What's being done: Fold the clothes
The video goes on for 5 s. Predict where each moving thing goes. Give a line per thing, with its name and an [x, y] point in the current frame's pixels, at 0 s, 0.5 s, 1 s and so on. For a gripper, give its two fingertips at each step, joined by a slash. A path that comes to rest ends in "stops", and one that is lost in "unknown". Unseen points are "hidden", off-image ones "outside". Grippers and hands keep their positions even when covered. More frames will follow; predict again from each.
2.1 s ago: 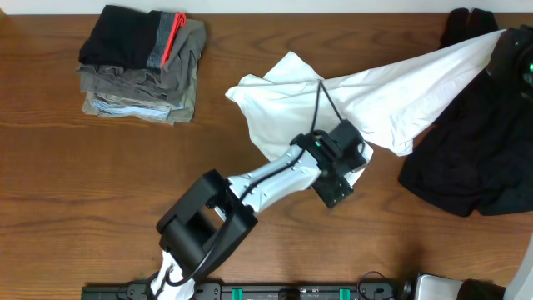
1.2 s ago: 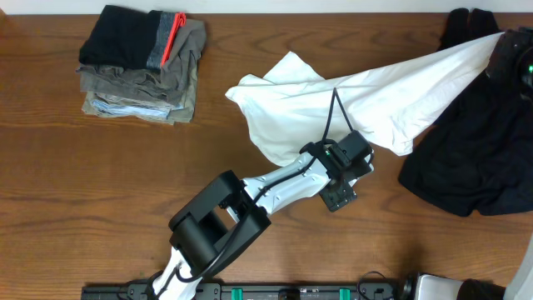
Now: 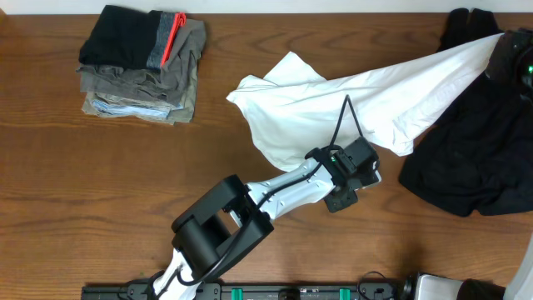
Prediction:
white t-shirt: [354, 107] [356, 98] [342, 83] [348, 95] [326, 103] [318, 73] [314, 34] [310, 30] [304, 78] [306, 85] [311, 95]
robot's left gripper: [340, 192]/[340, 193] [282, 112]/[283, 113] [180, 32]/[181, 32] [115, 6]/[116, 6] outside outside outside [200, 28]/[201, 29] [194, 89]/[195, 89] [193, 98]/[194, 98] [190, 98]/[191, 99]
robot's right gripper: [503, 37]/[504, 37] [503, 37]/[504, 37] [504, 35]/[504, 35] outside outside outside outside outside [431, 59]/[431, 59] [436, 87]/[436, 87] [450, 134]/[450, 134]

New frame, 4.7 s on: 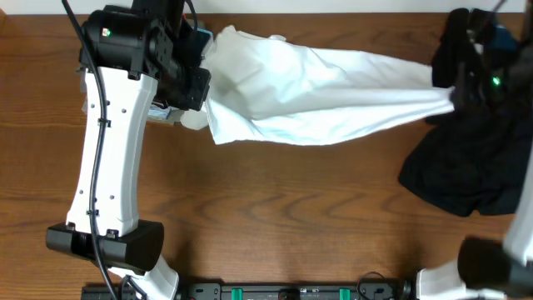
white t-shirt: [308, 89] [313, 99] [317, 109] stops
robot's left gripper: [191, 97]/[192, 98] [191, 110]/[193, 111] [207, 101]/[208, 101] [212, 80]/[213, 80] [219, 75]/[220, 75] [219, 74]/[221, 74] [223, 99]/[245, 105] [223, 78]/[249, 85] [214, 10]/[248, 17] [212, 28]/[242, 33] [221, 39]/[247, 44]
robot's right gripper: [454, 98]/[454, 98] [437, 146]/[437, 146] [446, 147]/[446, 147] [441, 134]/[441, 134] [440, 128]/[440, 128] [435, 130]/[438, 131] [431, 126]/[440, 129] [438, 76]/[455, 79] [430, 71]/[449, 73] [413, 80]/[433, 81] [411, 83]/[432, 83]

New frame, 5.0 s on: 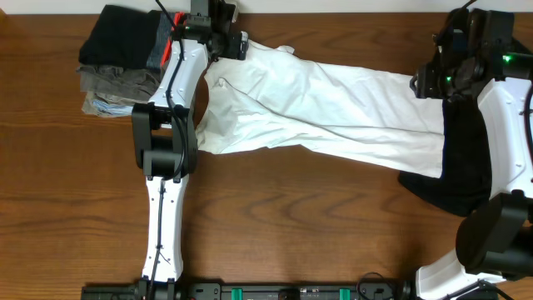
white t-shirt: [317, 109] [317, 109] [317, 109] [316, 110] [321, 116] [322, 117] [322, 117] [323, 118] [324, 120] stops
robot's left gripper: [221, 39]/[247, 44] [233, 47]/[242, 49] [236, 49]/[236, 49] [226, 56]/[227, 56] [215, 99]/[230, 101] [216, 74]/[238, 79] [213, 94]/[233, 97] [228, 94]/[229, 94] [225, 69]/[225, 69] [233, 89]/[235, 89] [215, 111]/[227, 116]

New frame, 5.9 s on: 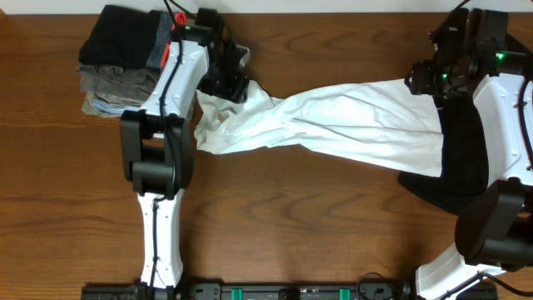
white t-shirt: [325, 123] [323, 123] [322, 122] [321, 122] [321, 122] [321, 122] [321, 122] [321, 122] [321, 108] [320, 99] [316, 108]
robot's left gripper: [227, 92]/[246, 99] [239, 95]/[240, 95] [232, 69]/[232, 69] [231, 74]/[232, 74] [231, 74]/[232, 74] [231, 74]/[232, 74] [231, 74]/[232, 74] [231, 74]/[232, 74] [232, 67]/[232, 68] [226, 56]/[226, 56] [222, 75]/[223, 76]
robot's right gripper: [405, 79]/[428, 80] [405, 79]/[428, 80] [405, 79]/[428, 80] [400, 81]/[420, 82] [410, 109]/[424, 112] [420, 82]/[439, 85] [397, 78]/[413, 79] [405, 80]/[405, 80] [411, 71]/[411, 71] [442, 43]/[442, 43] [440, 73]/[440, 73]

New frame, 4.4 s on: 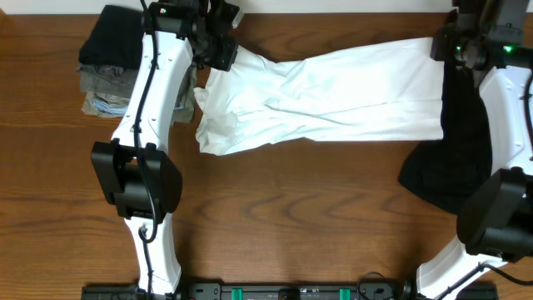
white t-shirt: [321, 97] [316, 107] [312, 116] [310, 120] [310, 120] [310, 120] [310, 120] [310, 120] [310, 120] [315, 118] [320, 115]
robot's left gripper: [228, 56]/[229, 57] [222, 69]/[223, 70] [238, 93]/[238, 93] [238, 120]/[238, 120] [206, 100]/[233, 110] [203, 97]/[236, 107] [199, 87]/[235, 95] stops
robot's right gripper: [440, 35]/[440, 35] [441, 69]/[441, 69] [433, 77]/[433, 77] [427, 95]/[427, 95] [429, 102]/[433, 103] [420, 105]/[439, 110] [425, 109]/[444, 113] [430, 112]/[437, 113] [432, 116]/[432, 116] [466, 100]/[466, 100] [413, 90]/[413, 90]

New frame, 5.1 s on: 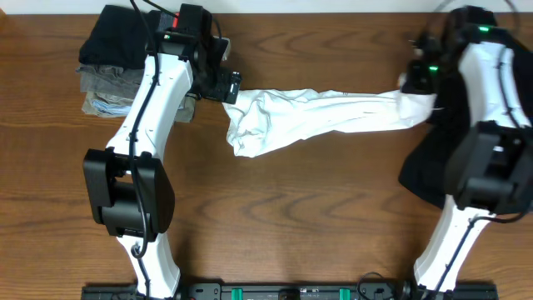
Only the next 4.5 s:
white t-shirt: [321, 115] [305, 115] [289, 116] [286, 117] [286, 117] [286, 117] [286, 117] [270, 121] stops
robot's left gripper: [200, 86]/[235, 95] [200, 86]/[235, 94] [200, 85]/[235, 94] [200, 85]/[235, 94] [190, 84]/[226, 88] [152, 91]/[189, 86] [152, 93]/[189, 87] [152, 93]/[189, 88] [152, 93]/[189, 88] [158, 92]/[195, 88]
robot's right gripper: [396, 88]/[396, 88] [335, 87]/[335, 87] [304, 94]/[322, 89] [315, 78]/[320, 77] [306, 106]/[319, 102] [318, 106]/[328, 102] [323, 96]/[323, 96] [289, 90]/[289, 90] [277, 119]/[292, 110] [302, 89]/[302, 89]

